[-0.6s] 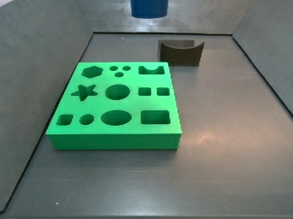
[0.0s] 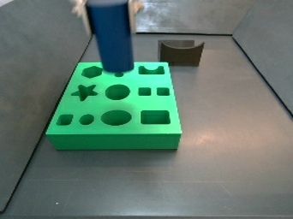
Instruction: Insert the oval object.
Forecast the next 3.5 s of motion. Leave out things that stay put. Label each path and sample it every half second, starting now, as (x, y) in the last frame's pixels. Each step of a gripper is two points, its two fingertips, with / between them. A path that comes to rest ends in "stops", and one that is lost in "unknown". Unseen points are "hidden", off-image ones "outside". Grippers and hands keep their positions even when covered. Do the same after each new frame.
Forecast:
blue oval peg: (112, 33) (110, 59) (108, 85) (112, 92) (114, 94) (112, 99) (109, 106) (106, 114)
green shape-sorter block: (117, 105) (117, 105) (117, 105) (117, 105) (117, 105) (117, 107) (115, 110) (114, 113)
gripper: (124, 33)/(99, 34) (117, 66)/(92, 69) (119, 84)/(95, 85) (121, 90)/(98, 91) (126, 92)/(103, 93) (121, 93)/(99, 94) (107, 104)/(85, 105) (116, 115)/(94, 114)

